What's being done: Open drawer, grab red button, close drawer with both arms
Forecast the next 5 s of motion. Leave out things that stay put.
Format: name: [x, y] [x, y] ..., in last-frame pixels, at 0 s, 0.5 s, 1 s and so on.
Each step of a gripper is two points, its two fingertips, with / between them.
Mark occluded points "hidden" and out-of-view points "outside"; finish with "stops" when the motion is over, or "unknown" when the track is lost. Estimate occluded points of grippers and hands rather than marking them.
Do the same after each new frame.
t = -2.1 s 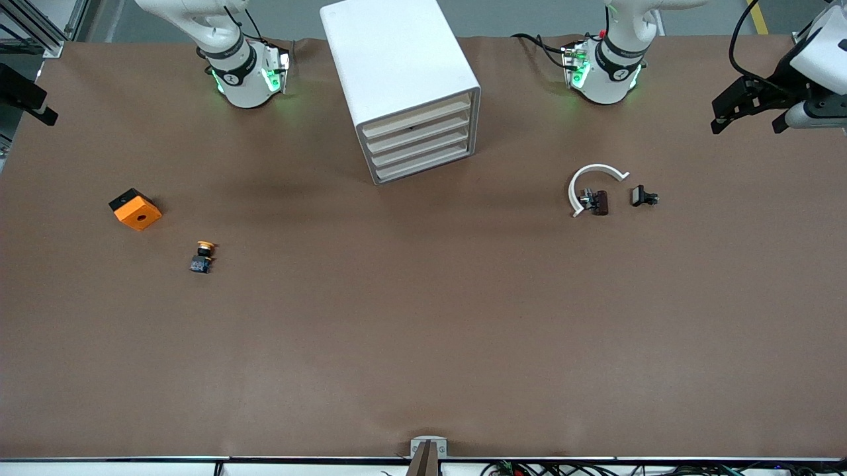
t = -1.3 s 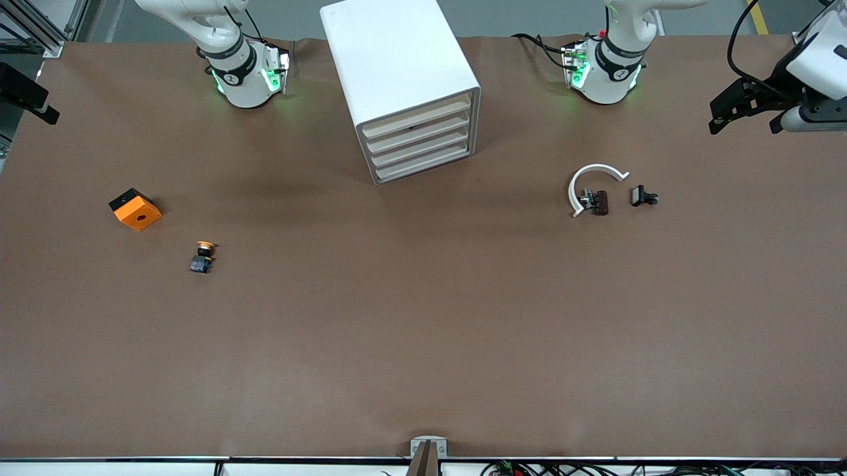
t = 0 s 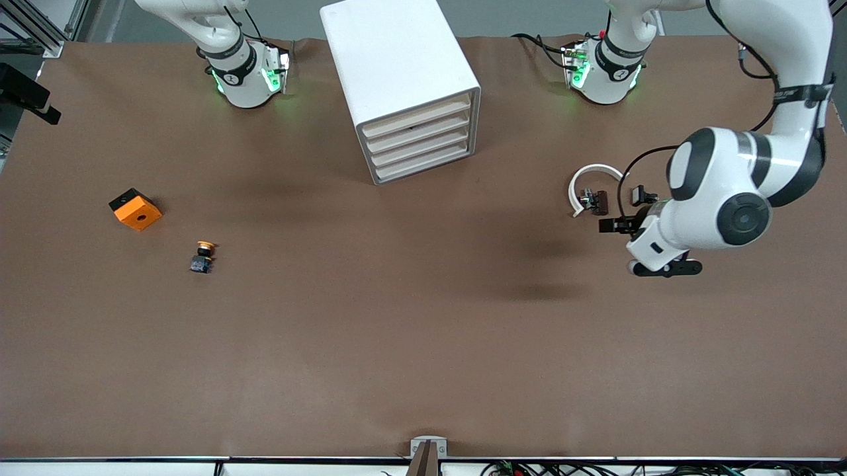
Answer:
white drawer: [409, 102] [409, 102] [409, 102] [409, 102] [409, 102] [409, 102] [409, 102] [409, 102] [410, 104] [410, 107] [415, 122]
robot's left gripper: [605, 227]/[645, 225] [564, 233]/[599, 218] [536, 219]/[563, 192] [509, 182]/[527, 151] [491, 167]/[501, 137] [477, 160]/[479, 137] [466, 144]/[466, 128] [457, 131]/[457, 117] [455, 122]/[454, 118] [456, 124]/[455, 120] [465, 144]/[464, 140]
robot's right gripper: [1, 115]/[57, 120] [1, 115]/[57, 120] outside/[57, 121] [0, 116]/[57, 121] [0, 116]/[57, 121] [0, 116]/[57, 120] [0, 116]/[57, 120] [0, 116]/[57, 120] [0, 116]/[57, 121] [11, 125]/[67, 130] [61, 172]/[110, 176]

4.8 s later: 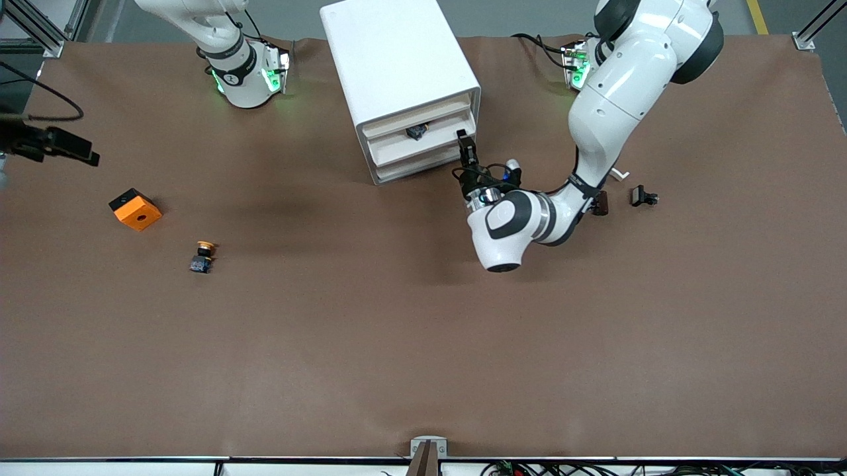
white drawer: [413, 118] [417, 130] [420, 136] stops
red push button: [421, 126] [426, 139] [429, 147] stops
robot's left gripper: [460, 135]/[460, 131] [472, 158]/[472, 153] [483, 174]/[482, 169] [476, 170]/[476, 161] [490, 188]/[491, 163] [508, 199]/[524, 165] [504, 215]/[530, 184] [491, 225]/[523, 200] [486, 229]/[520, 208] stops
robot's right gripper: [46, 157]/[97, 161] [66, 177]/[114, 181] [125, 172]/[169, 185] [268, 151]/[307, 172] [352, 132]/[386, 156] [397, 134]/[428, 156] [412, 142]/[442, 162] [412, 143]/[442, 163] [413, 146]/[440, 163] [422, 153]/[437, 162] [426, 154]/[440, 163]

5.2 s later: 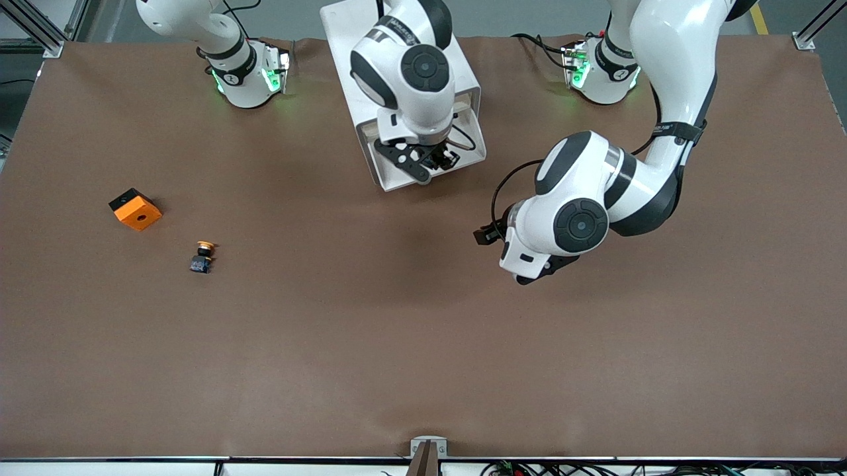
white drawer: [420, 136] [420, 136] [420, 136] [420, 136] [420, 136] [420, 136] [417, 126] [412, 113] [409, 103] stops
red push button: [429, 149] [350, 173] [280, 210] [241, 241] [238, 254] [237, 260] [242, 258] [240, 259] stops
robot's left gripper: [484, 231]/[521, 214] [477, 245]/[515, 230] [457, 237]/[495, 227] [440, 208]/[476, 200] [430, 194]/[466, 187] [424, 186]/[458, 177] [415, 176]/[448, 164] [405, 163]/[437, 150] [399, 153]/[430, 139] [397, 155]/[428, 140] [410, 187]/[442, 168]
robot's right gripper: [422, 155]/[436, 165] [344, 182]/[361, 190] [250, 227]/[268, 233] [234, 253]/[251, 257] [227, 265]/[243, 269] [227, 270]/[242, 274] [233, 267]/[247, 272] [234, 266]/[248, 271] [223, 268]/[237, 273] [225, 269]/[238, 274] [218, 268]/[243, 276]

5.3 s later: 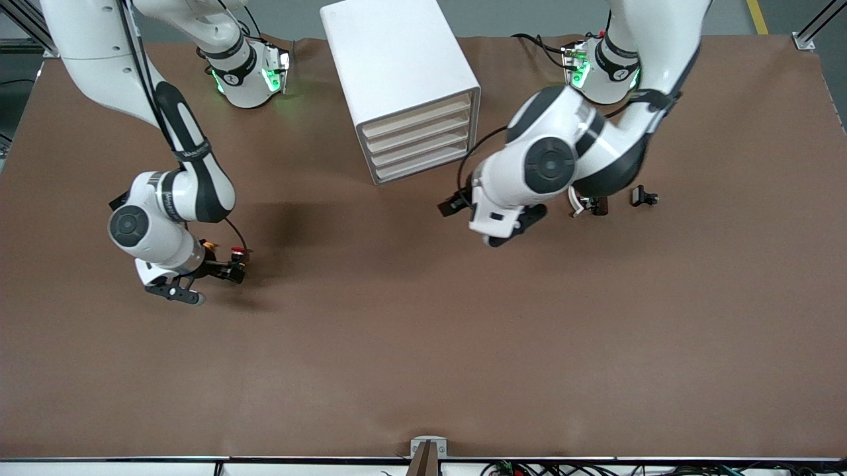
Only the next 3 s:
robot's left gripper: [448, 204]/[482, 183] [541, 204]/[581, 187] [627, 199]/[671, 190] [686, 190]/[735, 187] [710, 168]/[760, 168] [706, 150]/[761, 152] [716, 143]/[772, 145]
robot's right gripper: [205, 271]/[237, 280] [154, 246]/[191, 253] [89, 199]/[137, 202] [33, 182]/[87, 181] [6, 178]/[62, 180] outside/[49, 175] outside/[40, 148]

